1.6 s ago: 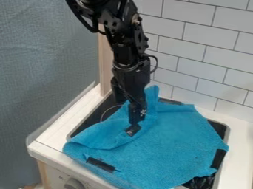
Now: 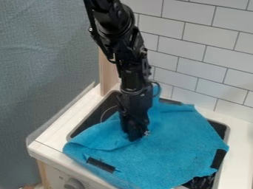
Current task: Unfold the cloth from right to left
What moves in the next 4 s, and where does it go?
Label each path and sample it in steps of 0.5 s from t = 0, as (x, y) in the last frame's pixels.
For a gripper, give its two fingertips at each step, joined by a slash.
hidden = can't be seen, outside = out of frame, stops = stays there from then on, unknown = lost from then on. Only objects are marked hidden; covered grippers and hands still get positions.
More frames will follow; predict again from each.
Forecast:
blue cloth: (151, 142) (150, 142) (147, 139) (143, 137) (136, 137) stops
black robot gripper: (134, 140)/(125, 131) (129, 135)/(126, 133) (108, 120)/(105, 118) (86, 108)/(83, 105) (68, 107)/(65, 105) (68, 108)/(61, 102) (71, 108)/(59, 96) (76, 100)/(61, 85) (78, 88)/(63, 75)

